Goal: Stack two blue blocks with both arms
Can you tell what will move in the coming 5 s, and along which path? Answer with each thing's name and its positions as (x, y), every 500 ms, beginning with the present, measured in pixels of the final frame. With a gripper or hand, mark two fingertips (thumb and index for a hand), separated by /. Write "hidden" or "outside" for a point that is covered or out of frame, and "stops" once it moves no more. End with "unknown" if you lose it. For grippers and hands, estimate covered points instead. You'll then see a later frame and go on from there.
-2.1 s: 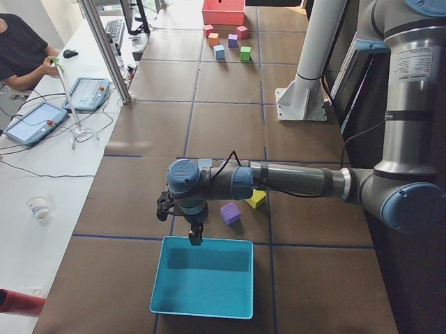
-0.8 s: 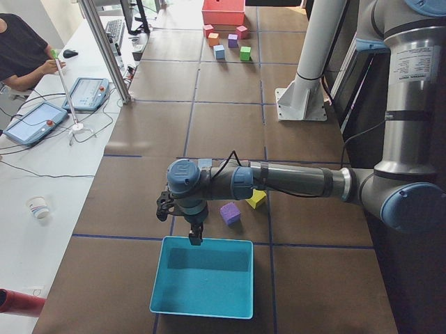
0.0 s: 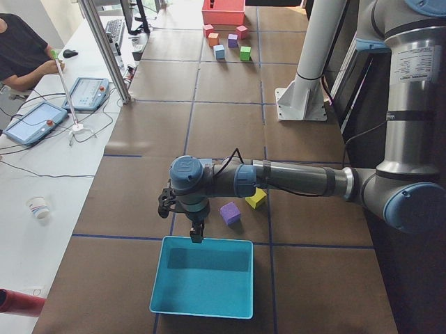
light blue block: (219, 52) (219, 52) (219, 52) (219, 52) (219, 52) (219, 52) (219, 52) (216, 58) (211, 69) (206, 80) (206, 89)
hand on the left: (56, 61)/(63, 65) (57, 61)/(64, 66) (57, 61)/(64, 66) (57, 61)/(64, 67) (53, 66)/(58, 71) (46, 72)/(50, 77) (39, 79)/(41, 83) (36, 82)/(37, 86) stops
robot's right gripper: (211, 5)/outside (213, 23)/(213, 18) (217, 40)/(216, 33) (219, 46)/(217, 39) (217, 51)/(215, 44) (219, 54)/(217, 46) (220, 55)/(218, 48) (219, 52)/(218, 48) (209, 53)/(209, 48) (202, 76)/(203, 70) (206, 96)/(207, 89)

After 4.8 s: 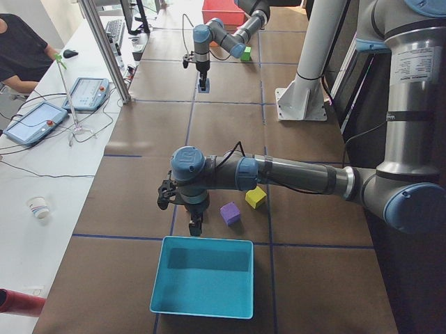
light blue block: (203, 86) (209, 94) (212, 98) (213, 99) (213, 99) (213, 99) (213, 99) hidden hidden (213, 99) (213, 99)
robot's left gripper: (200, 232)/(204, 208) (200, 232)/(204, 208) (200, 232)/(204, 208) (200, 232)/(204, 208) (200, 232)/(204, 208) (199, 231)/(203, 207) (193, 209)/(199, 186) (204, 169)/(207, 149) (209, 161)/(211, 143) (205, 166)/(207, 150) (205, 172)/(206, 156)
robot's right gripper: (203, 90)/(204, 83) (209, 100)/(210, 94) (212, 103)/(213, 96) (212, 104)/(213, 95) (210, 102)/(212, 92) (210, 82)/(213, 72) (209, 50)/(211, 41) (205, 25)/(204, 18) (208, 13)/(206, 6) (212, 11)/(210, 4) (212, 11)/(210, 4)

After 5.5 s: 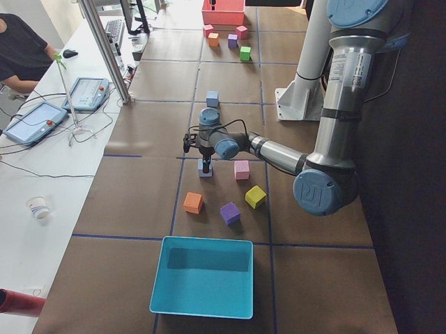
light blue block: (205, 168) (205, 167) (205, 146) (205, 122) (206, 101) (206, 89) (208, 90) stops
robot's left gripper: (206, 173)/(208, 158) (207, 173)/(208, 161) (210, 161)/(211, 153) (209, 127)/(210, 120) (204, 100)/(205, 94) (212, 88)/(213, 82) (213, 90)/(214, 84) (213, 92)/(214, 86) (213, 93)/(213, 87) (211, 96)/(212, 88) (211, 94)/(212, 84)
robot's right gripper: (212, 10)/(210, 4) (213, 9)/(211, 3) (212, 10)/(210, 4) (215, 9)/(214, 3) (219, 8)/(219, 3) (220, 5)/(220, 1) stops

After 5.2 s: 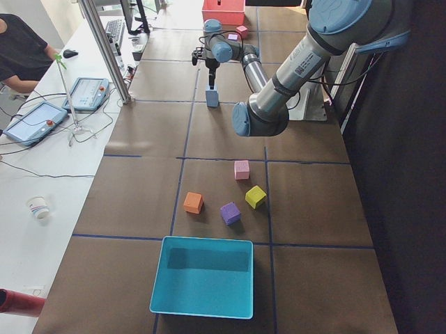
robot's left gripper: (211, 91)/(213, 80) (212, 83)/(213, 72) (202, 105)/(206, 92) (184, 148)/(192, 133) (182, 214)/(191, 192) (186, 241)/(192, 216) (190, 245)/(195, 219) (195, 249)/(199, 223) stops

